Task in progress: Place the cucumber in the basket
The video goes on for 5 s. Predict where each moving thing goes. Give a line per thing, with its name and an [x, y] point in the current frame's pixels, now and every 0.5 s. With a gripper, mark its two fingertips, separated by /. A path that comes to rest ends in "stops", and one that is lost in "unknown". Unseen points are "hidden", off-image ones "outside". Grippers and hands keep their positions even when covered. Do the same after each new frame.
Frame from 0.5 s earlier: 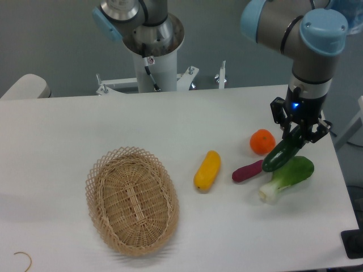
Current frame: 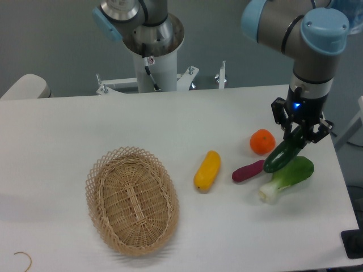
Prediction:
dark green cucumber: [286, 150] [258, 163] [231, 176] [179, 182] [139, 187] [127, 191] [128, 196] stops
gripper: [294, 145]/[283, 140] [293, 146]/[282, 141] [266, 165]/[254, 160] [191, 172]/[179, 168] [146, 181]/[135, 178] [134, 187]/[124, 184] [141, 191]/[114, 183] [160, 194]/[128, 187] [263, 180]/[226, 174] [315, 148]/[278, 139] [335, 124]/[299, 113]

